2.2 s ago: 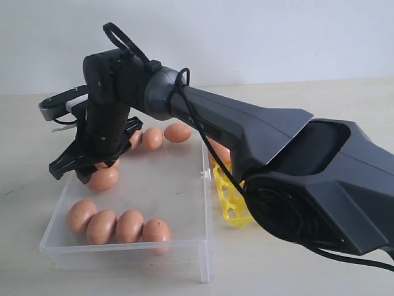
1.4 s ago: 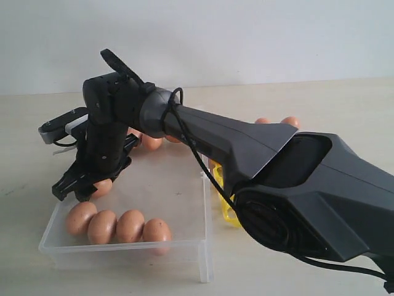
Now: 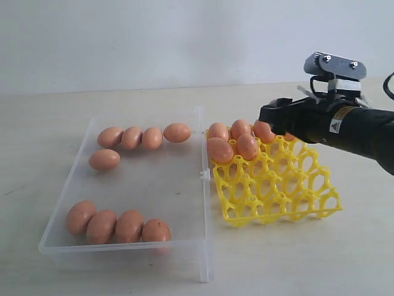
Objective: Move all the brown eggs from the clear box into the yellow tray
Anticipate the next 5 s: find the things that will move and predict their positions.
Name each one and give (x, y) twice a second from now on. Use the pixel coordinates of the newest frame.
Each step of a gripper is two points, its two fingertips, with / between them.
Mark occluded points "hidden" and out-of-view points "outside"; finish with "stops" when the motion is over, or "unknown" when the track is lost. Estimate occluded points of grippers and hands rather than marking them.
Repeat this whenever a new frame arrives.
brown egg: hidden (272, 138) (270, 137) (270, 139) (279, 153) (280, 163) (280, 163) (280, 164) (281, 164) (281, 154) (277, 142)
robot's right gripper: (263, 111)/(293, 115) (263, 120)/(283, 133) (256, 123)/(275, 136) (255, 122)/(275, 134) (256, 118)/(280, 133) (259, 115)/(286, 123) (285, 132)/(321, 132) (267, 153)/(303, 153) (266, 163)/(295, 162) (270, 165)/(297, 162) (266, 139)/(292, 136)

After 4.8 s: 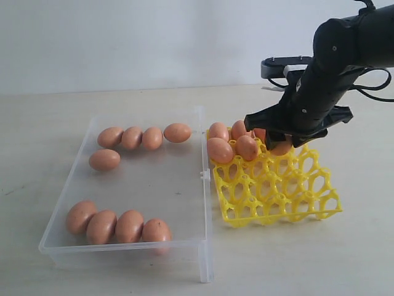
brown egg: (280, 144) (273, 140) (273, 144) (273, 146) hidden hidden hidden hidden (273, 146) stops
brown egg: (105, 160) (105, 160) (105, 160) (105, 160) (105, 160) (106, 160) hidden hidden hidden (285, 102) (300, 126)
robot's right gripper: (268, 145)/(294, 143) (261, 141)/(286, 138) (259, 147)/(292, 140) (156, 125)/(175, 122) (96, 147)/(129, 146) (82, 163)/(91, 138) (99, 167)/(107, 142) (99, 164)/(109, 144) (149, 96)/(172, 82) (269, 109)/(294, 103) (286, 132)/(309, 128)

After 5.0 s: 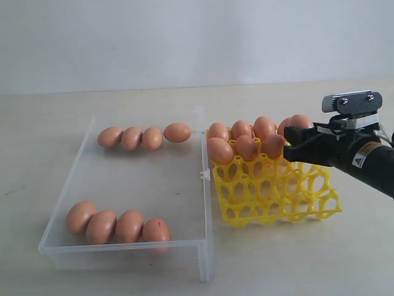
brown egg: (300, 126) (299, 131) hidden (295, 143) (295, 143) (295, 143) (295, 143) (295, 143) (295, 143) hidden hidden
brown egg: (156, 234) (156, 234) (156, 234) (156, 234) (156, 234) (156, 234) (156, 234) (166, 197) (188, 141) hidden hidden
robot's right gripper: (286, 132)/(309, 128) (285, 136)/(308, 132) (281, 133)/(307, 128) (286, 102)/(312, 100) (165, 133)/(192, 125) (133, 212)/(160, 198) (133, 225)/(162, 208) (145, 245)/(173, 228) (168, 136)/(192, 124) (216, 129)/(240, 123) (215, 150)/(239, 144)

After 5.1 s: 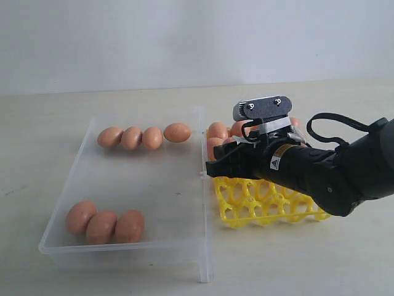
brown egg: (129, 227) (129, 227) (129, 227) (131, 226) (135, 225) (142, 218) hidden hidden (251, 152) hidden (251, 164)
robot's right gripper: (215, 153)/(239, 148) (212, 156)/(237, 150) (212, 152)/(242, 145) (116, 215)/(153, 207) (114, 220)/(149, 214) (124, 216)/(153, 208) (184, 133)/(210, 124) (245, 135)/(271, 129) (245, 142)/(270, 137) (236, 145)/(260, 139) (232, 156)/(263, 147)

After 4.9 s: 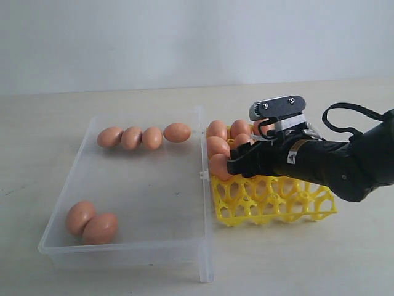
brown egg: (100, 229) (100, 229) (105, 225) (110, 221) (140, 208) (210, 182) (279, 155) (279, 156) (279, 156) (278, 161) (278, 163)
robot's right gripper: (231, 157)/(261, 149) (226, 133)/(255, 129) (82, 219)/(125, 214) (83, 226)/(118, 225) (112, 188)/(143, 177) (221, 145)/(248, 132) (265, 151)/(291, 139) (263, 159)/(289, 147) (264, 145)/(291, 133) (260, 157)/(293, 142) (237, 120)/(277, 111)

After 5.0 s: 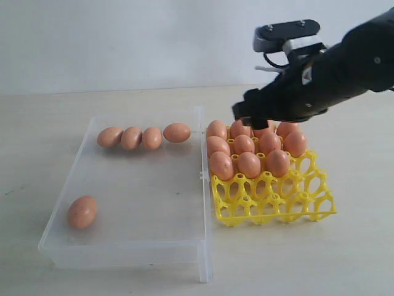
brown egg: (83, 212) (83, 212) (82, 212) (81, 212) hidden hidden hidden hidden hidden (302, 160) (302, 159)
robot's right gripper: (237, 120)/(277, 111) (91, 180)/(135, 177) (61, 200)/(104, 206) (67, 202)/(105, 206) (77, 200)/(106, 200) (150, 110)/(177, 103) (265, 122)/(292, 117) (295, 126)/(322, 124) (292, 142)/(319, 140) (287, 153)/(320, 150) (280, 120)/(314, 119)

